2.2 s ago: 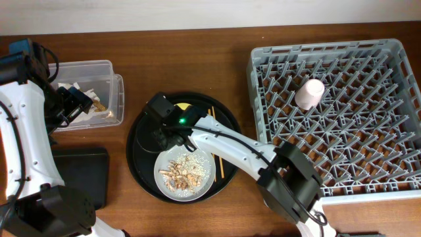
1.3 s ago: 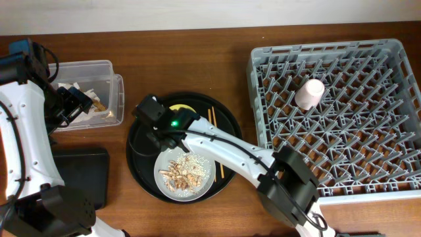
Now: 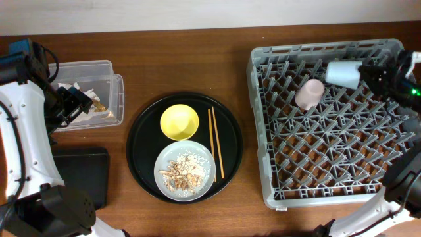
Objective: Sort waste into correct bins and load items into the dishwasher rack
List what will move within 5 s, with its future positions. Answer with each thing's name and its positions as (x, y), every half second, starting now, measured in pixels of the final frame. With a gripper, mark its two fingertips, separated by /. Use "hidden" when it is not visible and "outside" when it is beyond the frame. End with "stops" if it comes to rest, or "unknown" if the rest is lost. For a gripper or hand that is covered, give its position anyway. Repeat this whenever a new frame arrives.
light blue cup: (343, 74) (335, 74) (330, 77) (337, 87) (343, 95) stops
robot's right gripper: (359, 68)/(359, 68) (350, 66)/(350, 66) (346, 71)/(346, 72) (385, 76)/(384, 79) (347, 64)/(363, 76) (204, 105)/(226, 98) (152, 124)/(167, 116) (164, 130)/(183, 120) (154, 132)/(167, 120) (159, 135)/(165, 129) (157, 127)/(157, 127)

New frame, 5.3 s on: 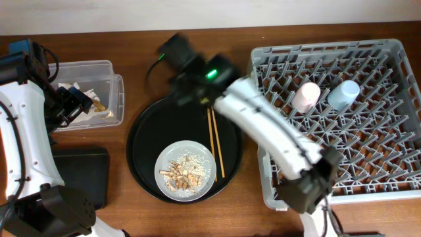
yellow bowl: hidden (316, 78) (343, 119) (318, 113) (319, 127) (322, 132) (323, 135) stops
robot's right gripper: (191, 81)/(191, 81) (300, 63)/(300, 63) (325, 102)/(325, 103) (326, 99)/(326, 99) (339, 107)/(338, 110) (374, 118)/(375, 122) (325, 126)/(325, 126) (336, 133)/(336, 133) (268, 103)/(295, 106) (207, 128)/(227, 122) (218, 136)/(223, 135)

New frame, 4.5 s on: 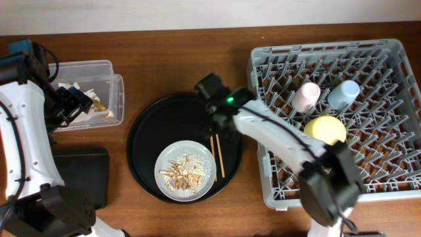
wooden chopstick: (218, 142) (216, 142) (215, 143) (214, 143) (214, 143) (220, 138) (226, 131) (240, 119) (276, 97) (267, 121) (267, 121)
robot's right gripper: (207, 128)/(227, 122) (218, 136)/(223, 135) (220, 139)/(223, 138) (216, 138)/(222, 136) (212, 141)/(219, 139) (214, 143)/(221, 141) (218, 140)/(219, 140) (243, 102)/(243, 102) (277, 92)/(279, 91) (257, 100)/(261, 100) (205, 125)/(214, 123)

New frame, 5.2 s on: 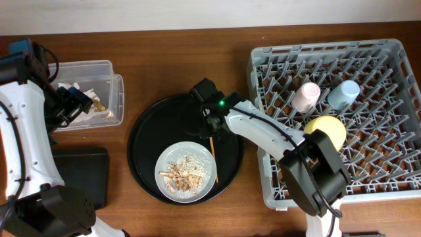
wooden chopstick: (212, 146) (212, 147) (247, 118) (280, 126) (277, 129) (274, 132) stops
robot's left gripper: (58, 141)/(86, 113) (58, 141)/(86, 113) (58, 141)/(86, 113) (58, 141)/(86, 113) (58, 141)/(86, 113) (58, 141)/(86, 113) (58, 141)/(86, 113) (84, 139)/(112, 112) (184, 168)/(215, 167) (207, 163)/(223, 160) (207, 161)/(222, 158)
robot's right gripper: (204, 129)/(213, 127) (208, 136)/(209, 136) (245, 106)/(246, 106) (275, 115)/(276, 115) (269, 112)/(277, 112) (223, 125)/(255, 117) (301, 112)/(338, 120) (320, 110)/(355, 123) stops

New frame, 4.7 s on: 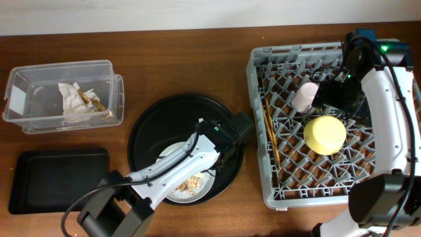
pale grey plate: (184, 172) (184, 172) (184, 172) (181, 170) (173, 165) (134, 151) (107, 151) (84, 156) (67, 159) (73, 159) (94, 157)
food scraps: (182, 176) (182, 176) (182, 176) (179, 174) (170, 170) (132, 157) (104, 159) (80, 167) (67, 176) (72, 183) (73, 183)
robot's left gripper: (206, 162)/(223, 158) (208, 159)/(222, 155) (210, 160)/(215, 159) (210, 161)/(210, 161) (201, 157)/(201, 157) (161, 132)/(161, 132) (100, 132)/(100, 132) (76, 130)/(76, 130) (55, 130)/(55, 130) (54, 142)/(54, 142) (46, 141)/(46, 141)

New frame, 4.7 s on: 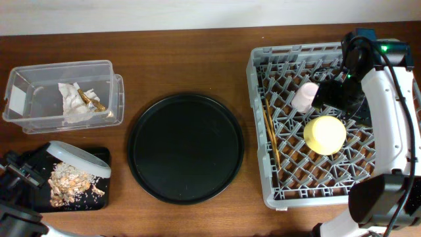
pale grey plate: (79, 159) (104, 155) (130, 151) (155, 147) (172, 148) (186, 148) (186, 148) (186, 148) (186, 148) (221, 117) (275, 73)
robot's left gripper: (50, 144)/(50, 144) (46, 140)/(46, 140) (96, 135)/(96, 135) (180, 130)/(180, 130) (210, 140)/(211, 140) (179, 116)/(191, 113) (40, 145)/(68, 111) (37, 146)/(65, 113) stops
robot's right gripper: (320, 110)/(355, 123) (320, 110)/(355, 123) (320, 110)/(355, 123) (320, 110)/(356, 123) (320, 110)/(356, 123) (320, 109)/(356, 122) (264, 94)/(293, 107) (203, 136)/(234, 132) (209, 146)/(219, 144) (226, 136)/(227, 136) (310, 74)/(310, 74)

